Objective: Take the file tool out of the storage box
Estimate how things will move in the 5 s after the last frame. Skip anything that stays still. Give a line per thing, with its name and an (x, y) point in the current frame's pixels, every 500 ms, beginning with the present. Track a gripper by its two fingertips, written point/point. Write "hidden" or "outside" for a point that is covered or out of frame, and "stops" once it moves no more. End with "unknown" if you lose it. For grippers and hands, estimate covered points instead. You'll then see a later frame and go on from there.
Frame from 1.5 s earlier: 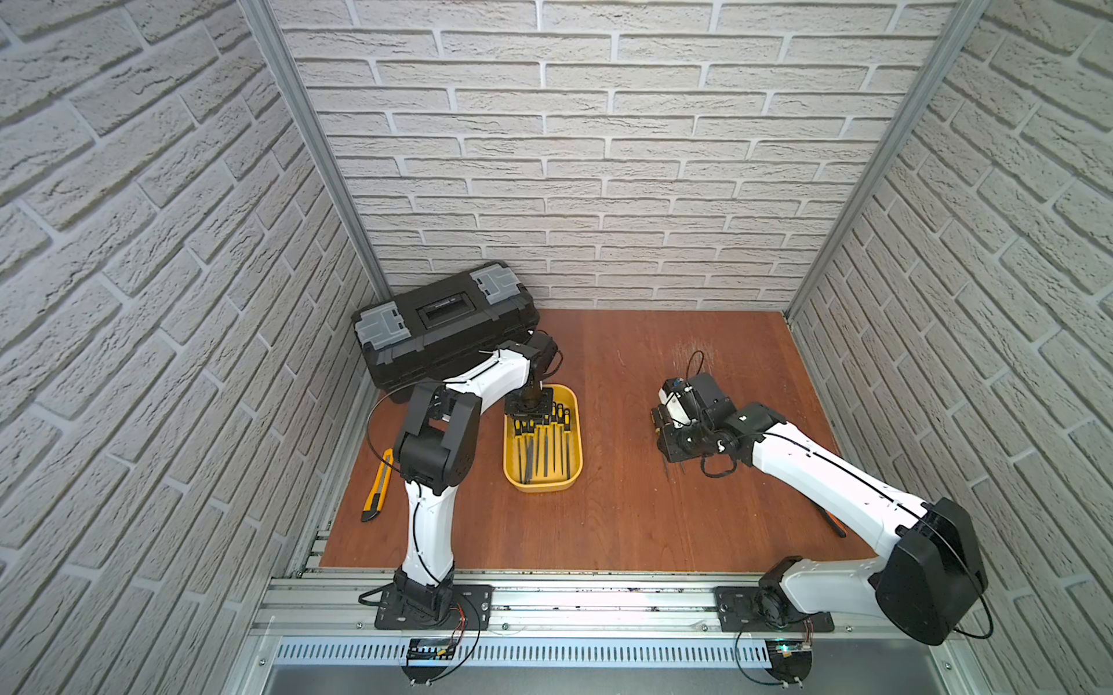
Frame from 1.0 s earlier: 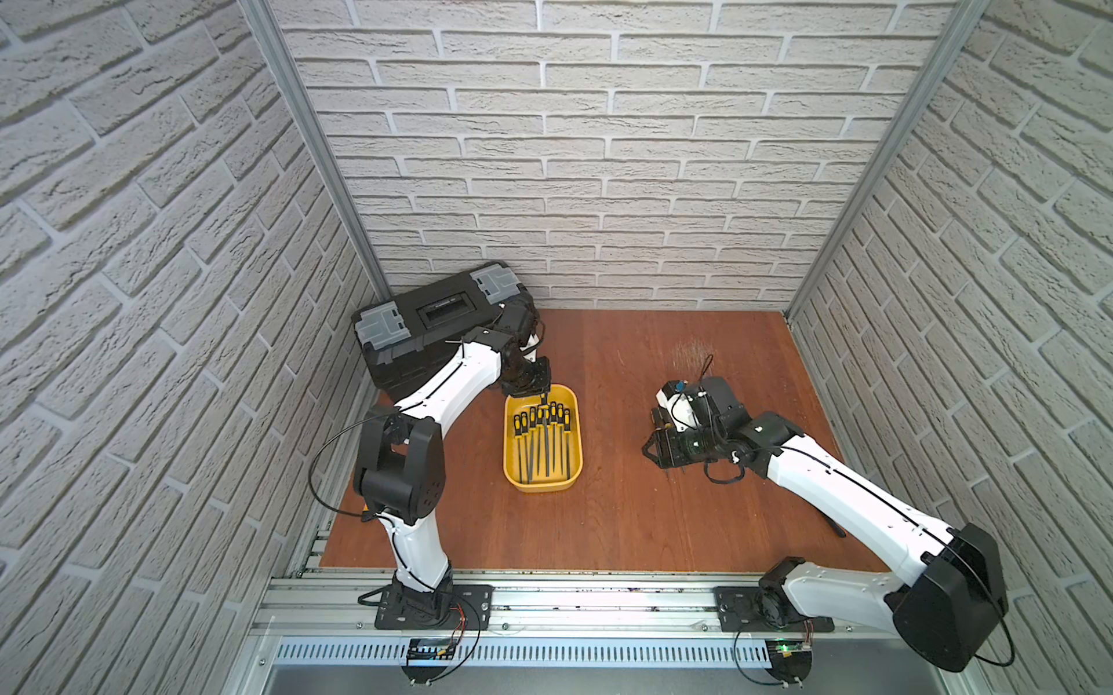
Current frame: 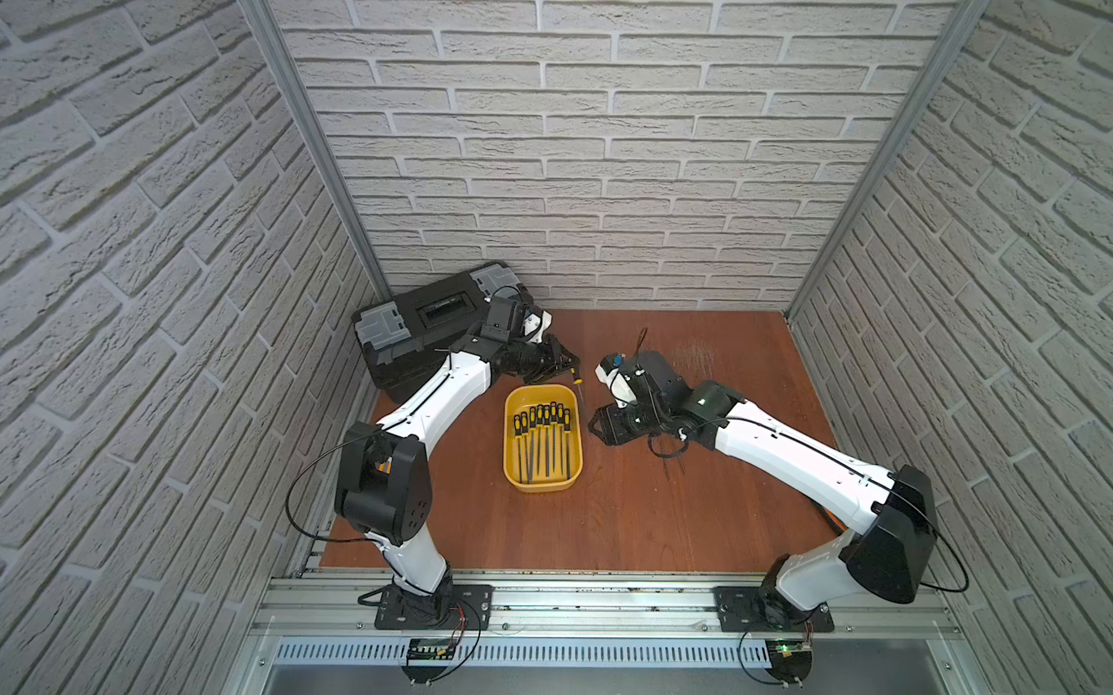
file with black and yellow handle: (584, 398) (584, 397) (583, 397) (583, 396) (585, 396) (613, 409) (640, 428) (641, 438) stops
robot's left gripper: (573, 366)/(578, 363) (574, 362)/(579, 359) (573, 366)/(578, 363) (570, 364)/(575, 360) (562, 369)/(582, 356) (543, 365)/(573, 348) (537, 369)/(568, 353) (535, 372)/(566, 356) (533, 374)/(565, 358) (533, 374)/(565, 358) (537, 390)/(571, 381)
robot's right gripper: (589, 428)/(609, 421) (581, 420)/(593, 416) (582, 415)/(589, 412) (582, 412)/(584, 412) (582, 414)/(584, 413) (624, 429)/(625, 428) (652, 444)/(654, 444) (647, 451)/(649, 451) (647, 452)/(649, 452) (646, 452)/(654, 451) (651, 437)/(666, 436)

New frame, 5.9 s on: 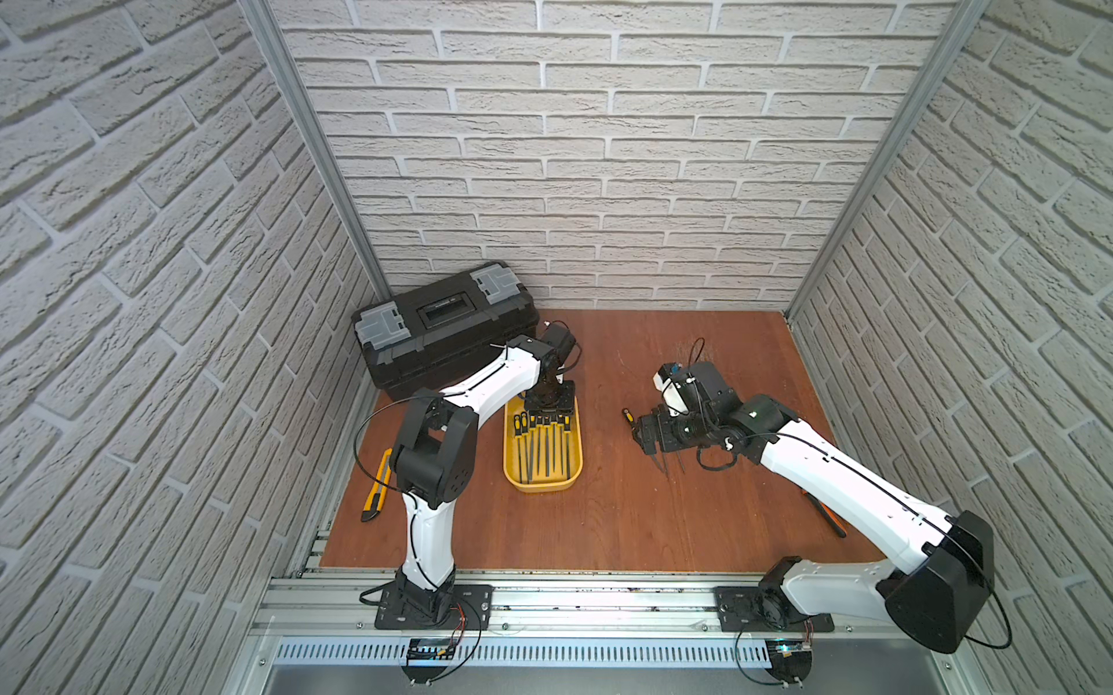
file with black and yellow handle: (555, 440) (555, 440) (555, 440) (555, 438) (555, 436) (556, 428) (563, 420) (569, 413) stops
robot's left gripper: (550, 415)/(571, 415) (558, 421)/(574, 421) (561, 417)/(574, 417) (563, 419)/(573, 419) (562, 419)/(569, 419) (551, 390)/(558, 388) (560, 386)/(567, 384) (562, 384)/(569, 381) (562, 383)/(568, 380) (563, 380)/(569, 377) (553, 383)/(575, 372)
robot's right gripper: (635, 434)/(675, 427) (637, 432)/(677, 425) (637, 433)/(678, 426) (639, 435)/(679, 427) (638, 438)/(677, 431) (621, 442)/(648, 438) (585, 433)/(603, 430) (568, 429)/(581, 427) stops

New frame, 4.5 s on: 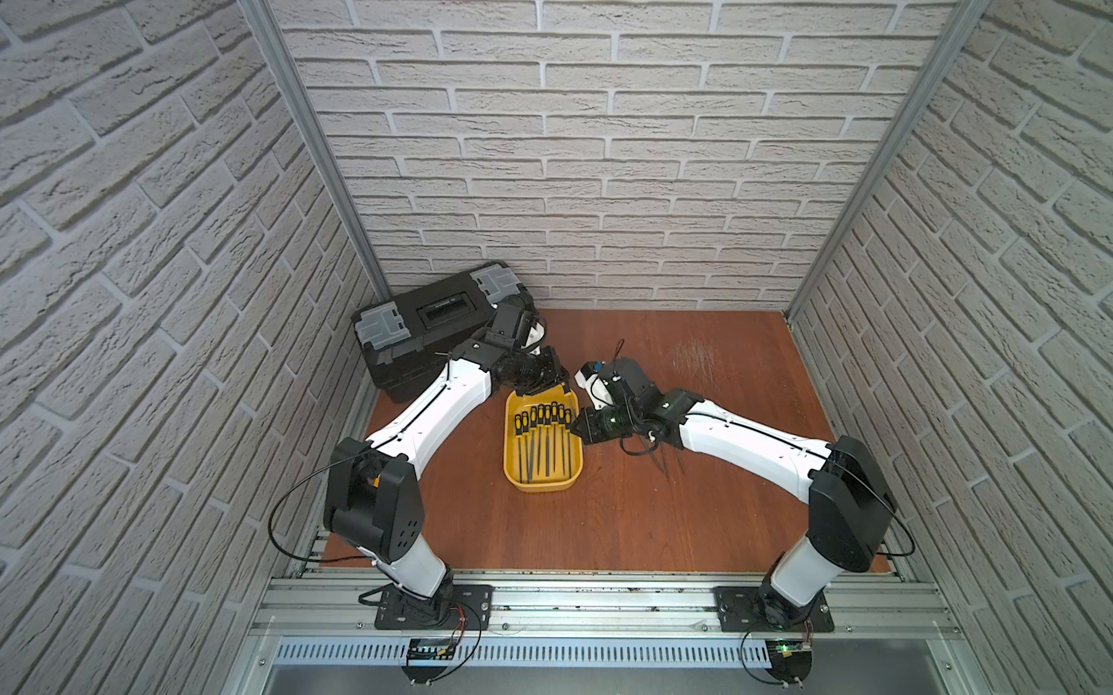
file with black and yellow handle: (569, 408) (570, 410) (603, 407) (623, 430) (626, 438) (633, 440) (641, 440) stops
robot's left gripper: (563, 380)/(569, 377) (553, 383)/(575, 372) (529, 387)/(565, 371) (524, 386)/(560, 370) (523, 386)/(559, 370) (523, 385)/(559, 369) (522, 385)/(558, 370) (522, 385)/(558, 370) (522, 386)/(558, 370) (520, 389)/(557, 374) (525, 404)/(561, 398)
robot's right gripper: (570, 430)/(572, 430) (573, 433)/(575, 433) (606, 434)/(608, 434) (629, 456)/(631, 456) (626, 462)/(629, 462) (632, 458)/(635, 457) (643, 460)/(645, 459) (649, 458)/(651, 458) (649, 458)/(655, 458) (648, 458)/(658, 457) (638, 427)/(669, 422)

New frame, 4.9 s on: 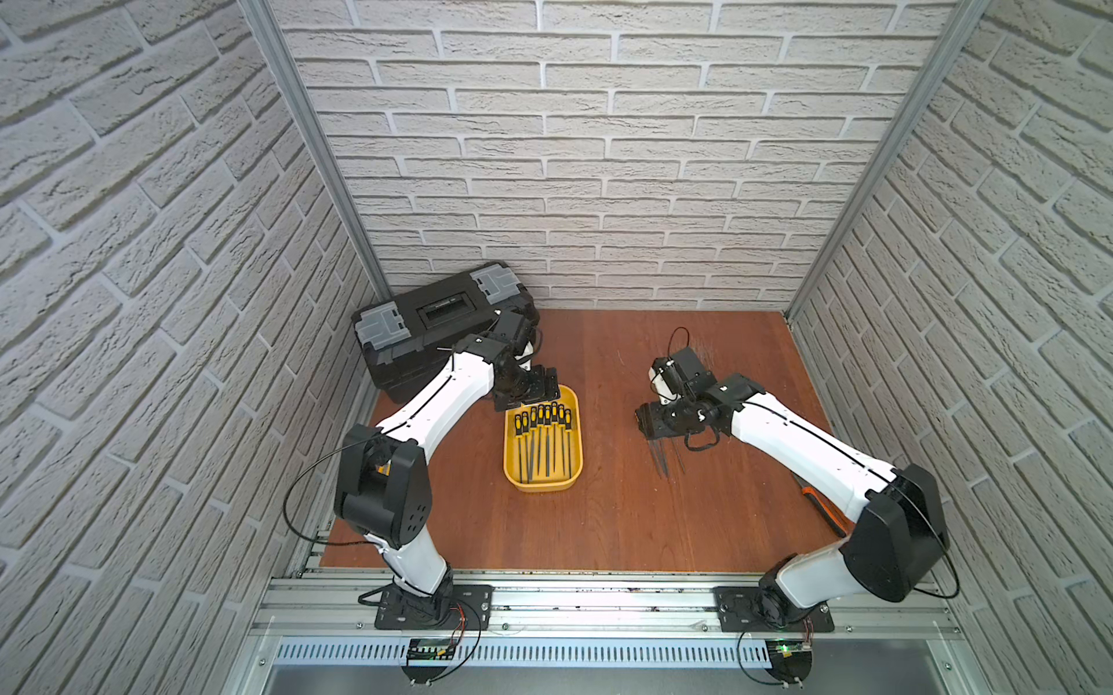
file with black and yellow handle: (534, 445) (534, 445) (534, 445) (534, 445) (534, 445) (532, 443) (532, 443) (532, 443) (539, 429) (548, 415) (558, 405)
robot's left gripper: (521, 404)/(559, 396) (528, 406)/(550, 405) (528, 413)/(544, 413) (527, 416)/(539, 416) (529, 415)/(536, 415) (529, 414)/(536, 414) (529, 414)/(537, 415) (530, 414)/(537, 415) (537, 394)/(544, 394) (545, 373)/(552, 371) (549, 368)/(556, 366)
robot's right gripper: (640, 427)/(667, 423) (633, 427)/(671, 421) (635, 434)/(672, 427) (635, 434)/(673, 428) (636, 436)/(673, 430) (637, 438)/(675, 432) (637, 438)/(675, 432) (639, 437)/(676, 431) (637, 442)/(673, 437) (631, 441)/(662, 436) (595, 436)/(617, 431)

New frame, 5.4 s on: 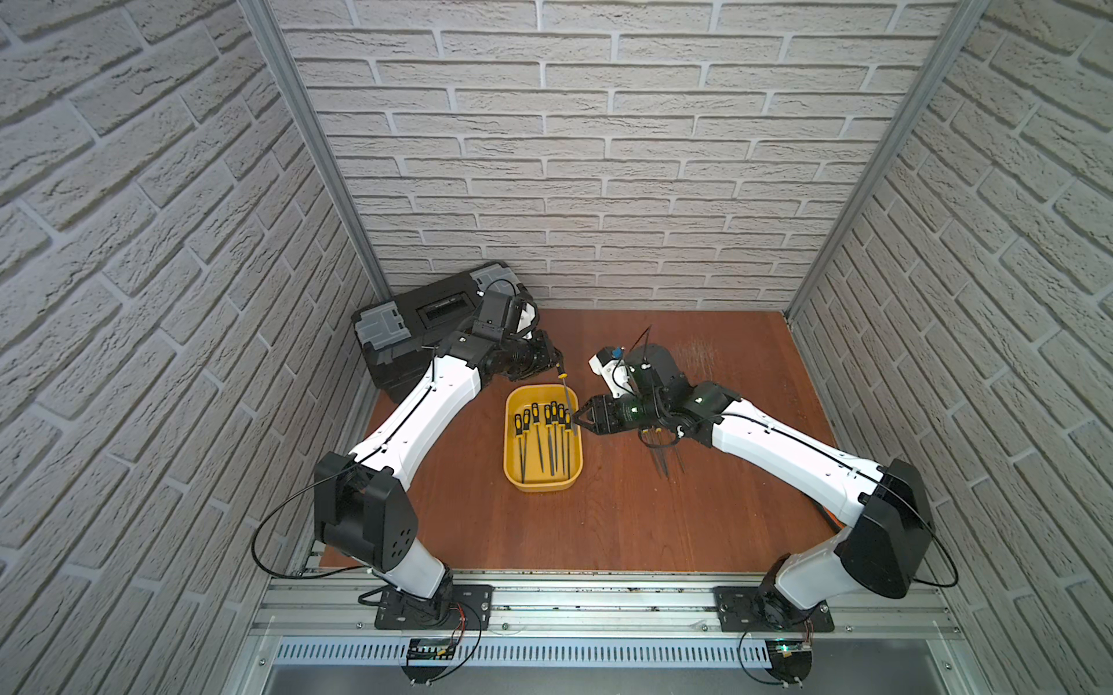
file with black and yellow handle: (567, 396) (569, 397) (568, 395) (576, 397) (610, 408) (638, 420) (633, 431) (631, 440) stops
robot's left gripper: (555, 360)/(561, 357) (557, 361)/(563, 358) (554, 359)/(560, 356) (548, 363)/(566, 352) (528, 368)/(562, 350) stops
robot's right gripper: (573, 420)/(587, 417) (566, 419)/(574, 418) (570, 417)/(572, 417) (572, 417)/(573, 417) (603, 424)/(605, 423) (644, 449)/(645, 449) (638, 450)/(640, 450) (635, 458)/(637, 457) stops

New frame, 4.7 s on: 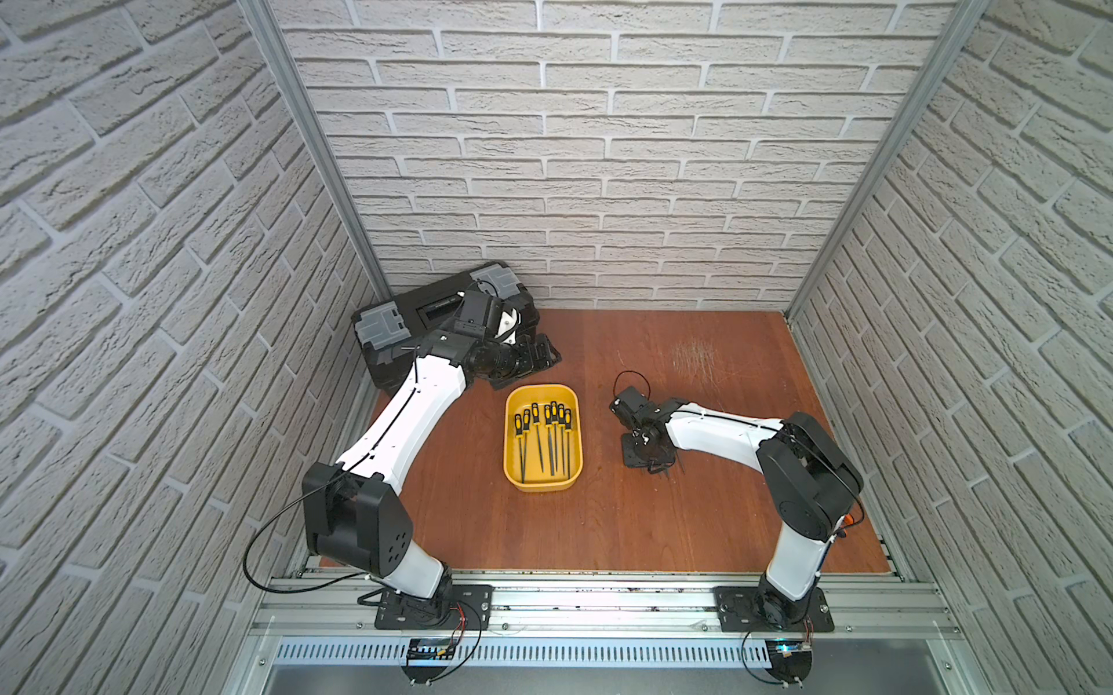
file with black and yellow handle: (550, 440) (550, 440) (550, 440) (550, 440) (550, 440) (550, 440) (549, 440) (547, 439) (545, 434) (551, 413) (570, 400)
robot's left gripper: (524, 374)/(560, 359) (521, 378)/(558, 363) (529, 391)/(564, 385) (541, 402)/(559, 401) (539, 412)/(554, 411) (540, 415)/(553, 415) (539, 418)/(549, 418) (541, 418)/(548, 418) (541, 413)/(548, 412) (544, 384)/(550, 381) (561, 369)/(566, 365)
robot's right gripper: (638, 459)/(643, 459) (639, 457)/(649, 456) (630, 433)/(655, 430) (625, 427)/(659, 423) (630, 431)/(664, 427) (627, 430)/(666, 426) (629, 430)/(667, 426) (629, 430)/(668, 426) (626, 435)/(663, 431) (609, 435)/(635, 436) (579, 420)/(592, 422)

